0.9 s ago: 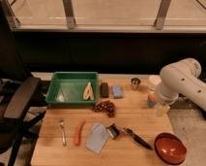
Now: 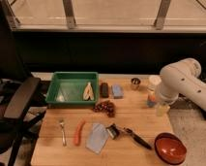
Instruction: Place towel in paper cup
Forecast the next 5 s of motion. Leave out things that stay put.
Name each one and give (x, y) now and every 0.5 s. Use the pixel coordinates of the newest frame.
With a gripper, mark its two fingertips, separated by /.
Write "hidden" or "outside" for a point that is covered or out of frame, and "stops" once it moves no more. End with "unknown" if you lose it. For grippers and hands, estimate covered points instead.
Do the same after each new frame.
robot's right gripper: (158, 117)/(153, 97) (158, 117)/(153, 97) (158, 117)/(153, 97) (157, 115)/(151, 95) (138, 112)/(129, 93) (118, 115)/(108, 97) (118, 116)/(108, 98) (107, 129)/(96, 113) (101, 139)/(88, 124) (99, 146)/(87, 131) (100, 148)/(89, 133)

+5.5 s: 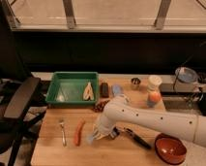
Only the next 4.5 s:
light blue towel: (95, 136) (97, 125) (108, 103) (124, 91) (131, 88) (138, 84) (143, 79) (151, 77) (153, 77) (151, 77)
robot's right gripper: (96, 139)/(92, 134) (97, 127)/(97, 126) (108, 105)/(108, 103) (122, 96)/(121, 95) (124, 94)/(123, 93) (137, 87)/(137, 86) (142, 81)/(142, 80) (151, 79)/(151, 78) (154, 81)/(154, 79) (151, 81)/(150, 77)

